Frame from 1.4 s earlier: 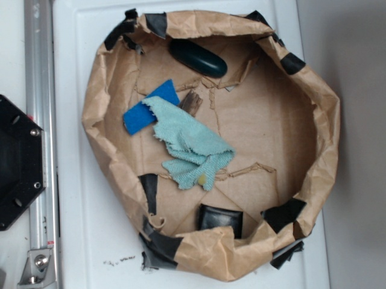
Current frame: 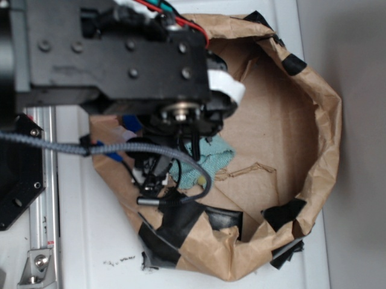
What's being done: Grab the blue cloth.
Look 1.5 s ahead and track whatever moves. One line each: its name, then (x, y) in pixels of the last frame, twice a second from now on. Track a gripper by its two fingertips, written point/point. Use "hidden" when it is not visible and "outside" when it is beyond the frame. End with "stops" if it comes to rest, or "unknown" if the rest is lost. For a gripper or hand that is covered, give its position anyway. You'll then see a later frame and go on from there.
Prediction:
black robot gripper: (136, 110)/(178, 114) (164, 113)/(206, 113) (162, 147)/(202, 150) (176, 137)/(216, 143)

